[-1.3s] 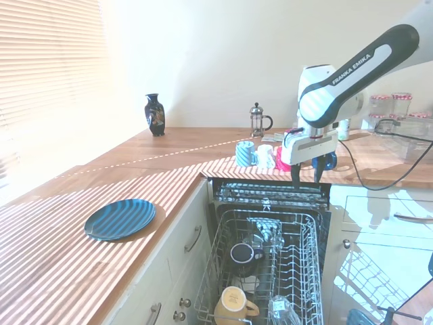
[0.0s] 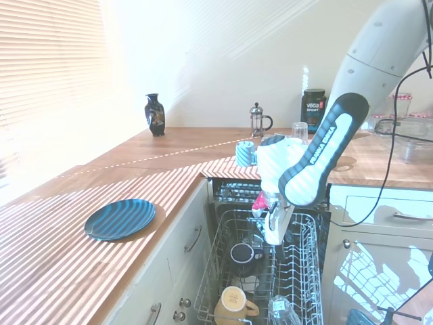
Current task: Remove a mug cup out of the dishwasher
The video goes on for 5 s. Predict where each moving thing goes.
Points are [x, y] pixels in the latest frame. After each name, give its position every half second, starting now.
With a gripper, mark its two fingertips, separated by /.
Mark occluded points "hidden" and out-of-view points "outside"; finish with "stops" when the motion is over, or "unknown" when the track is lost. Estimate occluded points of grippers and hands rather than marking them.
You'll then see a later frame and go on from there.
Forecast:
yellow mug: [234, 309] [234, 309] [234, 309] [234, 309] [234, 309] [234, 309] [234, 309] [234, 310] [232, 308] [222, 281] [209, 248]
robot gripper: [279, 259]/[284, 239] [267, 283]/[270, 260] [255, 307]/[255, 281] [252, 318]/[250, 292] [251, 322]/[248, 296] [249, 324]/[246, 302] [248, 324]/[246, 308] [247, 324]/[246, 310] [244, 324]/[243, 309] [234, 297]/[235, 281] [221, 262]/[224, 247]

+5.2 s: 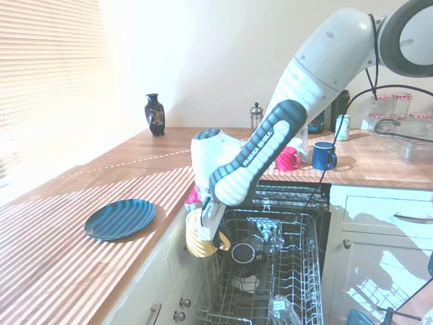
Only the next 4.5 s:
yellow mug: [204, 234] [199, 190] [230, 163] [256, 154] [274, 150] [270, 151] [265, 152] [261, 154] stops
light blue mug: hidden [246, 154] [246, 154] [246, 154] [246, 154] [244, 153] [241, 153] [239, 152] stops
robot gripper: [216, 248]/[220, 234] [211, 204]/[216, 192] [241, 177]/[244, 167] [267, 168]/[272, 158] [284, 164]/[290, 154] [279, 163]/[285, 154] [274, 163]/[280, 154] [269, 164]/[275, 156] [268, 164]/[273, 155] [262, 151]/[270, 145]

